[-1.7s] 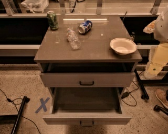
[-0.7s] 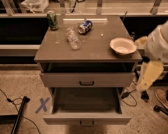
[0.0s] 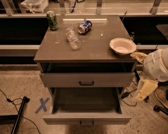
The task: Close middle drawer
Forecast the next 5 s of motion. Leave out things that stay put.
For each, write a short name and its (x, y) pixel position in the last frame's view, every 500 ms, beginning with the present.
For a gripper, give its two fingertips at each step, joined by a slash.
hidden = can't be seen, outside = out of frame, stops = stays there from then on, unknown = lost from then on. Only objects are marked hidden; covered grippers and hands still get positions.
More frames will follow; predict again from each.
grey drawer with black handle: (87, 105) (87, 105) (87, 105) (87, 105) (87, 105) (87, 105) (87, 105) (87, 105) (87, 105) (87, 103) (87, 102)
robot gripper: (131, 55)/(137, 100) (120, 71)/(125, 112) (114, 81)/(119, 120) (110, 87)/(116, 124) (104, 92)/(112, 125) (102, 97)/(108, 128) (100, 100)/(104, 130) (99, 101)/(103, 127) (100, 101)/(102, 123) (101, 97)/(103, 120) (100, 94)/(102, 116)

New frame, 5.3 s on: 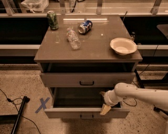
grey drawer with black handle: (87, 100) (87, 100) (87, 100) (87, 100) (87, 100) (87, 100) (87, 100) (87, 100) (87, 98) (86, 95) (86, 92)
robot gripper: (100, 93)/(102, 114) (103, 97)/(105, 120) (105, 108)/(108, 129) (107, 119)/(109, 133) (106, 124)/(107, 131) (104, 127)/(104, 129) (101, 126)/(101, 128) (99, 122)/(100, 124) (98, 118)/(99, 120) (98, 113)/(98, 116) (97, 109)/(98, 111)

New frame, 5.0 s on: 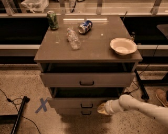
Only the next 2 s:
grey drawer with black handle: (86, 92) (86, 89) (86, 88) stops
robot gripper: (97, 109)/(98, 111) (98, 107)/(98, 110) (98, 102)/(98, 105) (98, 101)/(98, 103) (98, 103)/(99, 105)

